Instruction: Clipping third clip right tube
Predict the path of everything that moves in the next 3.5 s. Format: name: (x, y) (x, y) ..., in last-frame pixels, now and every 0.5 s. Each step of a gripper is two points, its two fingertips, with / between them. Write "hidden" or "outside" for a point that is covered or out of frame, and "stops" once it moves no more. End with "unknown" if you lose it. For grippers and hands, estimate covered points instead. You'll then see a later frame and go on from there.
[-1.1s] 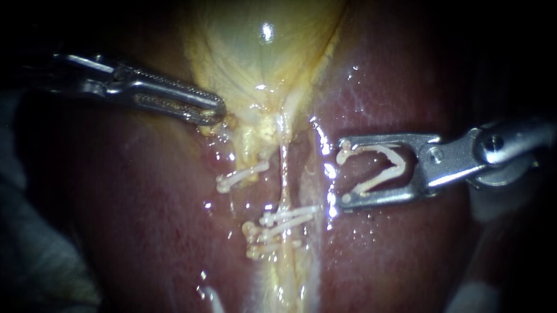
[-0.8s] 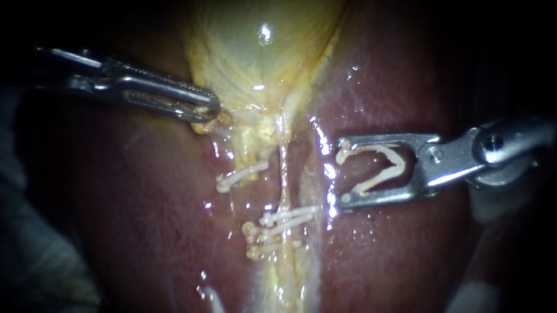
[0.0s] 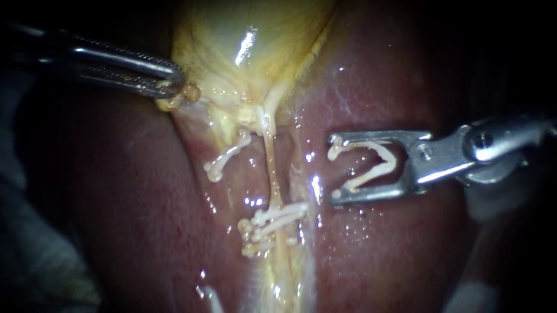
white surgical clip: (364, 163) (339, 166) (313, 161) (295, 164) (277, 166) (264, 166) (256, 163) (250, 163)
right gripper: (330, 139)/(332, 200) (310, 147)/(308, 199) (286, 143)/(282, 187) (268, 147)/(265, 191) (249, 151)/(248, 194) (234, 153)/(234, 192) (224, 153)/(223, 182) (218, 157)/(215, 175)

